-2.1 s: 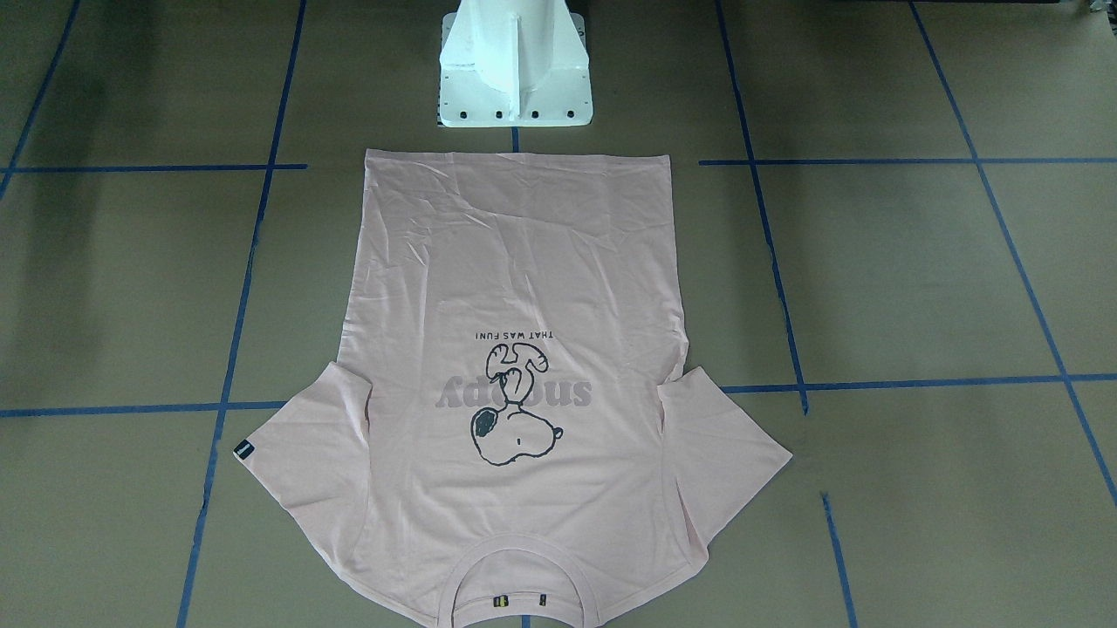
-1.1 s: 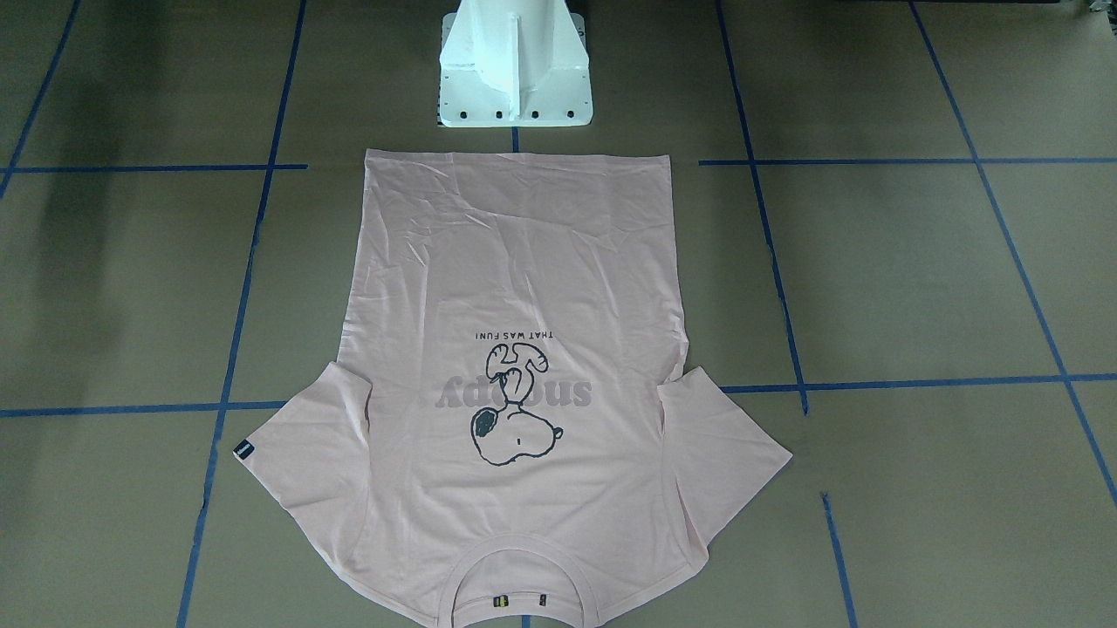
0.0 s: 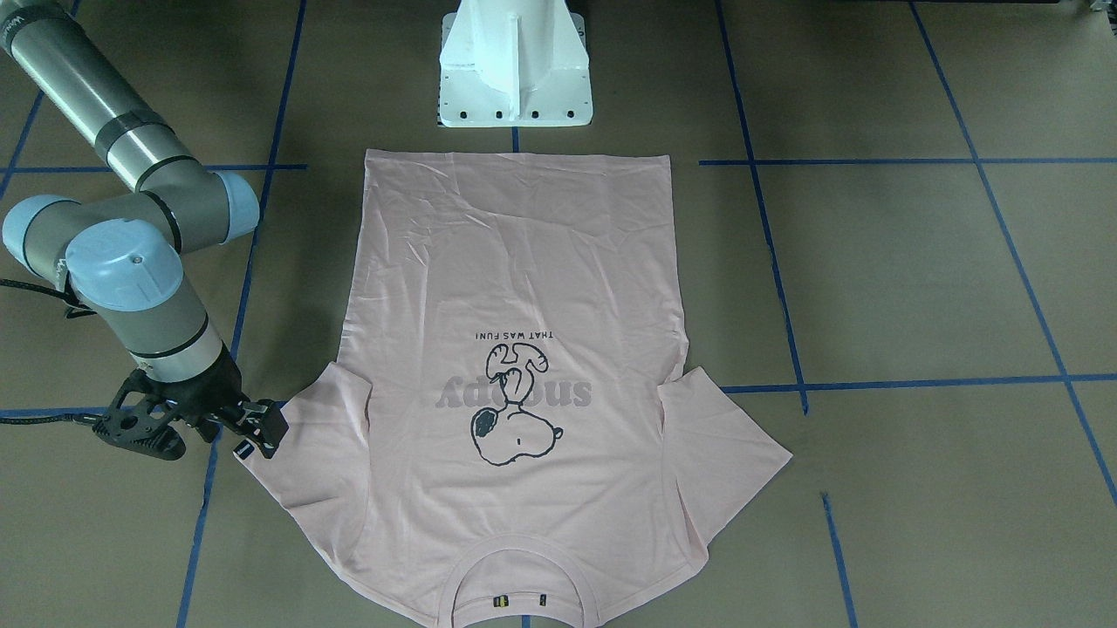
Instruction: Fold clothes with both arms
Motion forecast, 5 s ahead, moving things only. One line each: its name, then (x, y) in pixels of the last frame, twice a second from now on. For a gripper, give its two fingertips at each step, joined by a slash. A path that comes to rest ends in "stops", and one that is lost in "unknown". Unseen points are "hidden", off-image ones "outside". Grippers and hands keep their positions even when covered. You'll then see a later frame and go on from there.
robot's left gripper: outside outside outside outside outside outside outside/(1074, 192) (955, 355)/(896, 340) (851, 451)/(797, 441) (802, 454)/(762, 447) (803, 461)/(766, 455)
robot's right gripper: (271, 455)/(217, 441) (272, 464)/(225, 450) (261, 464)/(237, 457) (273, 464)/(271, 463) (360, 458)/(358, 458) (398, 467)/(381, 464) (429, 449)/(370, 440) (367, 384)/(304, 381) (338, 352)/(277, 350) (328, 353)/(268, 350) (320, 354)/(261, 350)

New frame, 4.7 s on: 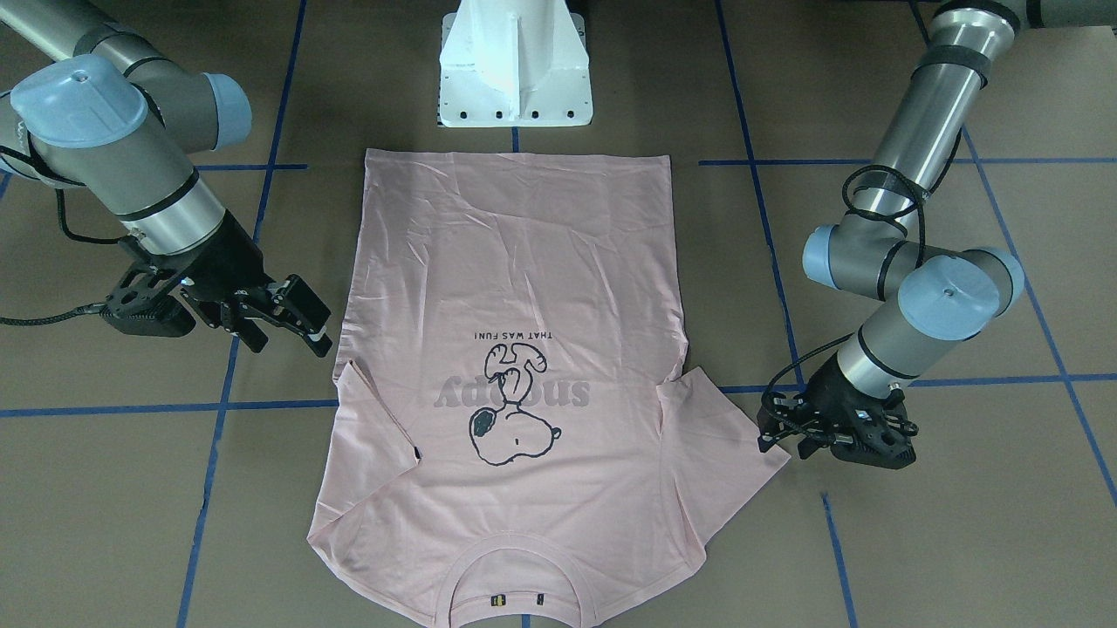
robot's left gripper: (799, 456)/(761, 449) (803, 463)/(768, 457) (783, 461)/(773, 459) (754, 452)/(753, 452) (688, 449)/(687, 449) (641, 486)/(641, 486) (612, 462)/(591, 464) (638, 407)/(595, 412) (670, 289)/(631, 286) (702, 251)/(663, 250) (699, 241)/(659, 243)
robot's right gripper: (325, 353)/(266, 350) (319, 354)/(260, 350) (320, 355)/(260, 351) (324, 356)/(265, 352) (324, 359)/(263, 356) (321, 360)/(261, 357) (321, 360)/(260, 357) (341, 347)/(283, 343) (392, 279)/(341, 273) (426, 194)/(384, 186) (423, 170)/(384, 159)

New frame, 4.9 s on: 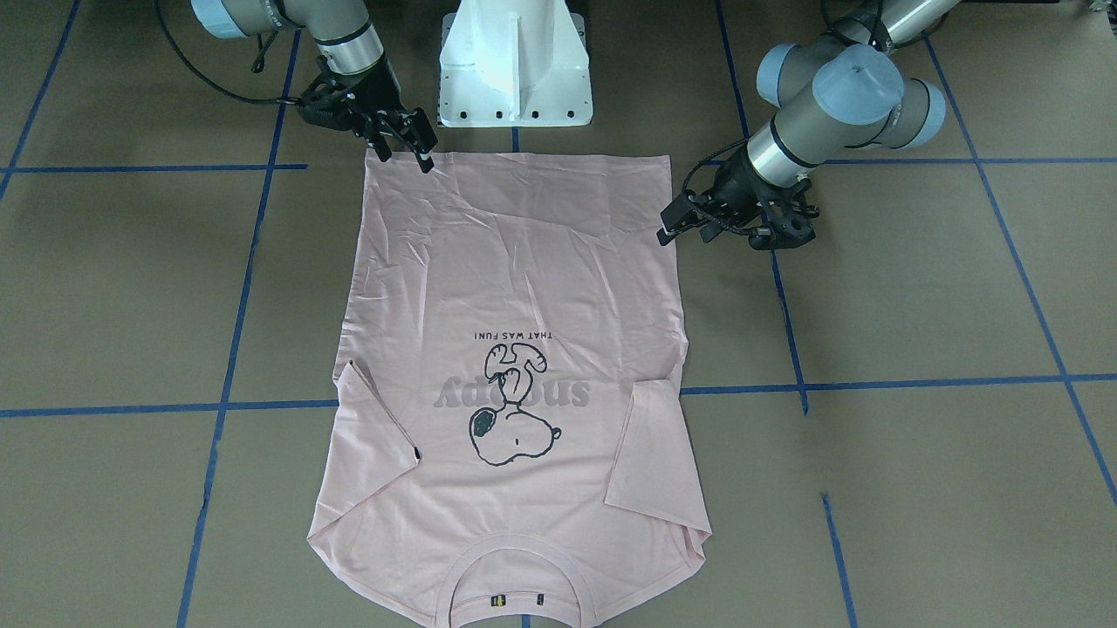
robot's left gripper: (700, 241)/(660, 242) (696, 242)/(656, 244) (695, 241)/(654, 243) (695, 242)/(654, 244) (695, 242)/(654, 244) (693, 238)/(649, 238) (671, 211)/(628, 214) (682, 170)/(641, 181) (689, 153)/(650, 166) (684, 157)/(647, 170) (674, 162)/(648, 172)
robot's right gripper: (428, 172)/(389, 162) (410, 170)/(372, 155) (397, 167)/(360, 150) (389, 166)/(357, 151) (379, 163)/(370, 159) (383, 154)/(382, 154) stops

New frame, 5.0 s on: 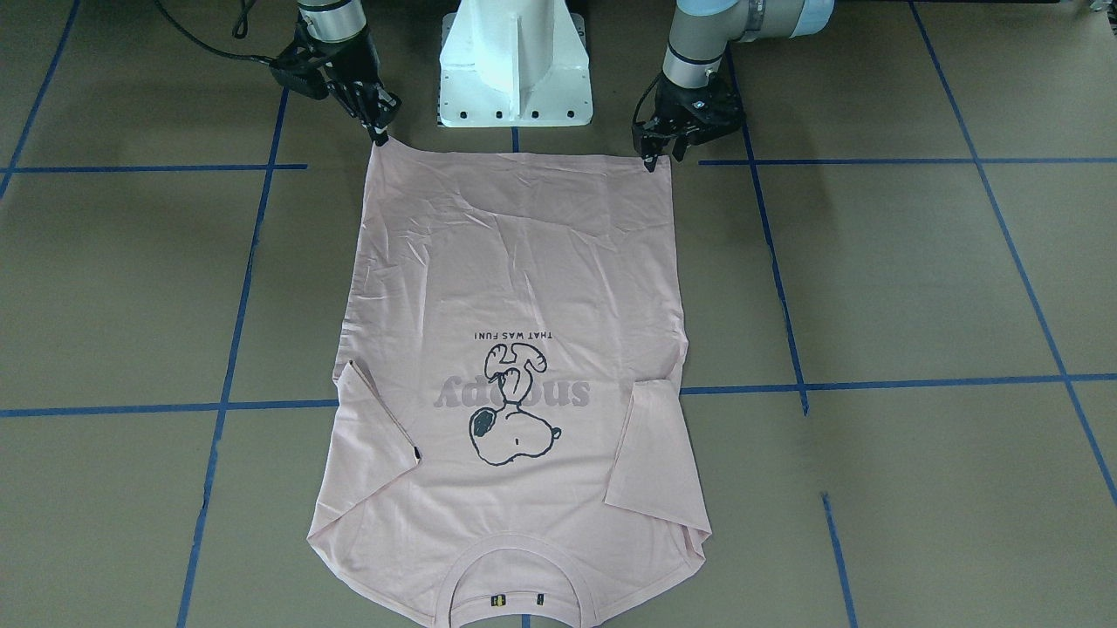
pink Snoopy T-shirt: (515, 392) (515, 392) (513, 389) (504, 378) (500, 373) (498, 372) (498, 403) (499, 430) (498, 442) stops
robot's left gripper: (674, 162)/(648, 172) (672, 164)/(650, 173) (657, 167)/(656, 167) (637, 143)/(636, 144) (625, 111)/(624, 111) (607, 122)/(606, 122) (605, 218)/(605, 218) (647, 314)/(647, 314) (656, 404)/(655, 405) (692, 437)/(691, 438) (701, 440)/(700, 441)
robot's right gripper: (382, 146)/(381, 145) (382, 146)/(381, 145) (382, 145)/(381, 144) (362, 139)/(361, 138) (342, 116)/(341, 116) (347, 145)/(346, 145) (334, 251)/(333, 250) (307, 377)/(306, 376) (293, 468)/(292, 468) (260, 508)/(258, 507) (276, 501)/(274, 501)

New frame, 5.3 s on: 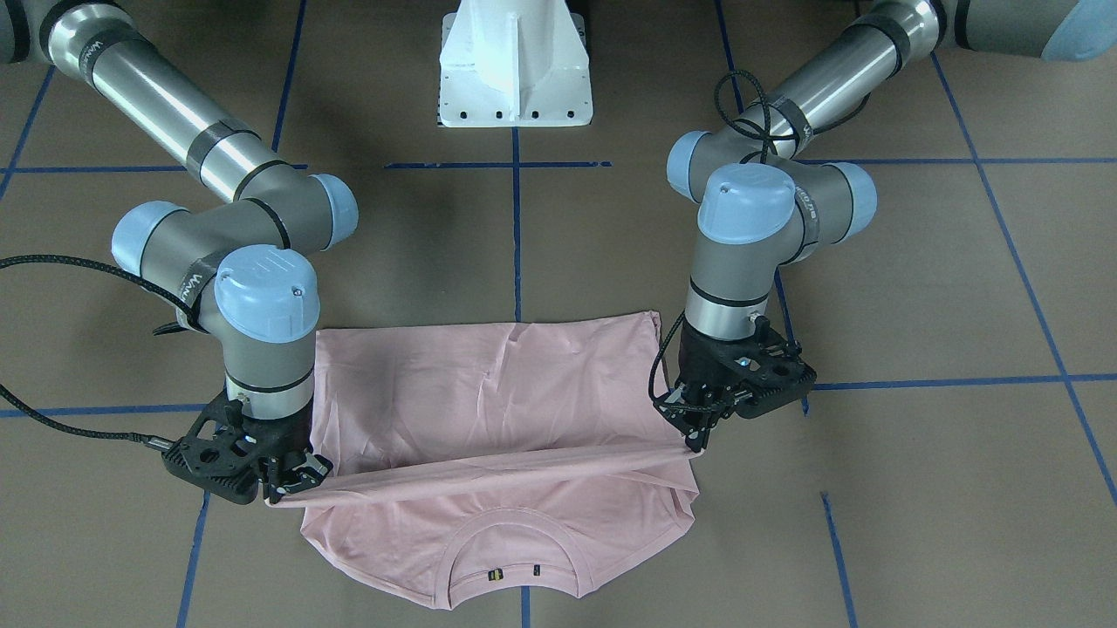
pink Snoopy T-shirt: (499, 452) (499, 452) (499, 452) (499, 452) (499, 452) (499, 452) (499, 452) (499, 452) (471, 412) (439, 365) (413, 317)
robot's left gripper: (696, 449)/(694, 450) (684, 470)/(682, 471) (700, 479)/(690, 483) (694, 443)/(676, 449) (685, 421)/(667, 427) (683, 420)/(665, 426) (684, 420)/(665, 426) (685, 420)/(666, 426) (686, 420)/(667, 426) (671, 389)/(653, 394) (651, 333)/(633, 337)
robot's right gripper: (277, 499)/(275, 499) (285, 518)/(284, 518) (309, 546)/(290, 539) (328, 542)/(289, 526) (330, 445)/(291, 430) (330, 366)/(296, 349) (344, 348)/(313, 331) (344, 348)/(315, 331) (329, 344)/(328, 343) (320, 285)/(319, 285) (337, 114)/(336, 114)

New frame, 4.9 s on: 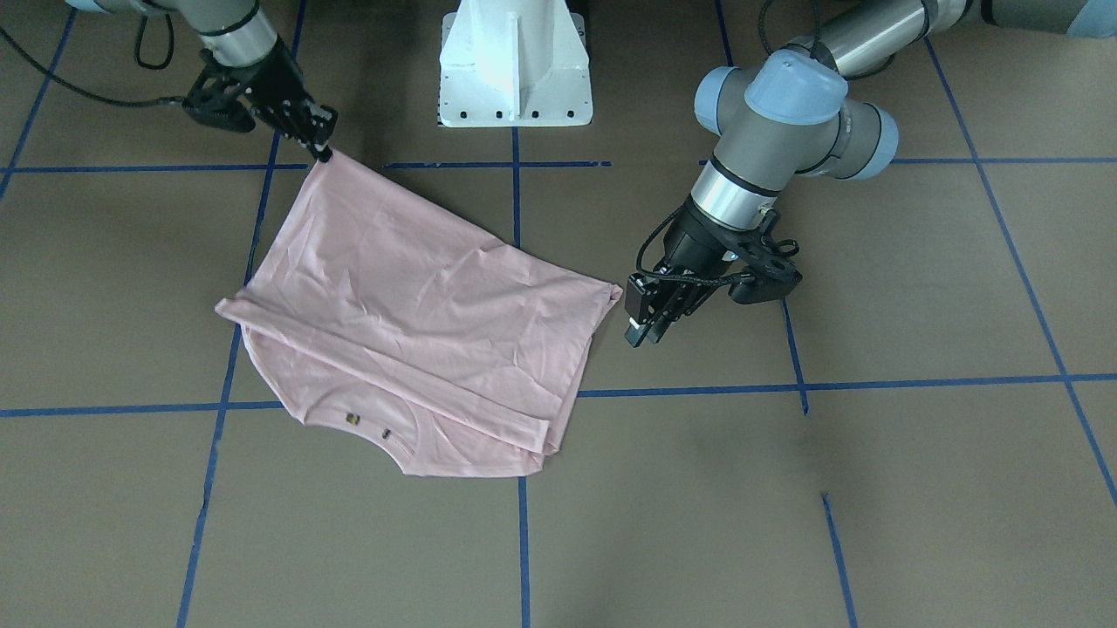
pink Snoopy T-shirt: (415, 331) (406, 283) (401, 262) (401, 262) (401, 262) (401, 262) (401, 262) (401, 262) (411, 267) (442, 285) (487, 335)
robot's left gripper: (650, 342)/(632, 345) (654, 325)/(635, 329) (625, 298)/(606, 304) (612, 278)/(586, 289) (599, 255)/(570, 267) (591, 248)/(562, 259) (595, 254)/(566, 265) (594, 258)/(568, 268) (584, 265)/(577, 267) (617, 323)/(616, 323) (654, 481)/(653, 482)
robot's right gripper: (328, 158)/(327, 158) (350, 89)/(336, 87) (370, 130)/(321, 121) (364, 167)/(315, 156) (365, 176)/(316, 166) (364, 179)/(315, 168) stops

